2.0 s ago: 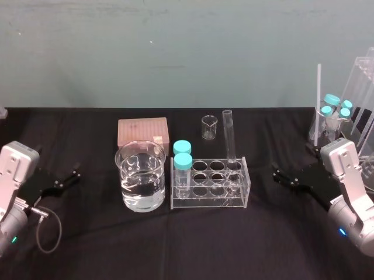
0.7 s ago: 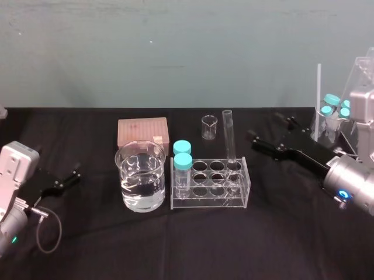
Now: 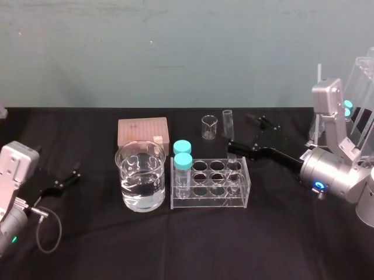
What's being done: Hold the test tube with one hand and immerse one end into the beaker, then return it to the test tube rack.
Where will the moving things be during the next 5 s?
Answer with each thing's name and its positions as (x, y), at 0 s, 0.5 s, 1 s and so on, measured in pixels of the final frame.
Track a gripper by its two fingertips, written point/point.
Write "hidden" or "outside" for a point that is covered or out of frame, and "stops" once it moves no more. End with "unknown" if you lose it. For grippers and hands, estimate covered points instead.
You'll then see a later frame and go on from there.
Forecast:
glass test tube: (230, 149) (230, 149) (230, 149) (230, 149) (230, 149) (230, 149) (229, 142) (232, 139) (238, 131) (242, 109) (250, 82)
robot's right gripper: (220, 134)/(244, 118) (213, 137)/(235, 121) (208, 138)/(230, 121) (210, 136)/(229, 122) (216, 132)/(224, 126) (218, 130)/(224, 126) (216, 121)/(221, 117) (222, 123)/(227, 119) (227, 114)/(232, 110) (232, 95)/(238, 91) (243, 61)/(249, 56)

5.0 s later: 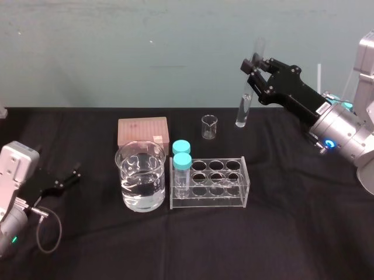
glass test tube: (250, 82) (252, 86) (251, 88) (250, 89) (250, 90) (250, 91) (249, 92) (248, 93) (248, 93) (239, 86) (196, 72)
robot's right gripper: (243, 61)/(249, 56) (245, 66)/(252, 62) (244, 66)/(250, 62) (242, 67)/(248, 63) (242, 71)/(249, 67) (243, 71)/(249, 67) (241, 71)/(247, 67) (240, 72)/(246, 68) (241, 72)/(247, 68) (235, 64)/(241, 60) (182, 49)/(188, 44)

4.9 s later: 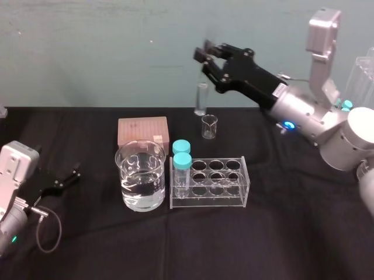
glass test tube: (205, 71) (158, 78) (144, 102) (137, 117) (137, 125) (138, 131) (139, 134) stops
robot's right gripper: (193, 49)/(199, 44) (145, 58)/(150, 51) (131, 83)/(135, 77) (123, 98)/(127, 92) (123, 108)/(127, 102) (123, 117)/(127, 111) (125, 121)/(129, 115) stops

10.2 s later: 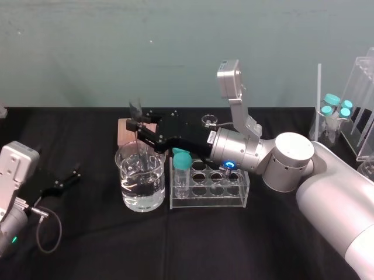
glass test tube: (140, 136) (141, 121) (141, 106) (155, 78) (218, 75) (251, 98) (251, 117) (244, 123) (238, 124) (236, 129) (236, 136)
robot's right gripper: (126, 122)/(130, 116) (126, 120)/(130, 114) (127, 90)/(131, 84) (143, 58)/(148, 51) (213, 46)/(219, 40) (247, 82)/(254, 77) (240, 97)/(247, 93) (235, 102)/(242, 99) (229, 104)/(235, 100) (225, 111)/(231, 107) (226, 117)/(232, 113)

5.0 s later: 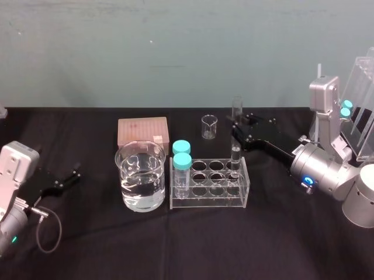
glass test tube: (236, 136) (234, 141) (232, 143) (230, 143) (231, 146) (231, 145) (231, 146) (232, 149) (231, 150) stops
robot's right gripper: (226, 117)/(232, 113) (224, 123)/(230, 119) (222, 121)/(227, 118) (219, 123)/(225, 119) (220, 127)/(225, 123) (221, 125)/(227, 121) (221, 126)/(226, 122) (221, 130)/(227, 126) (220, 130)/(228, 125) (213, 133)/(233, 120) (230, 107)/(256, 91)

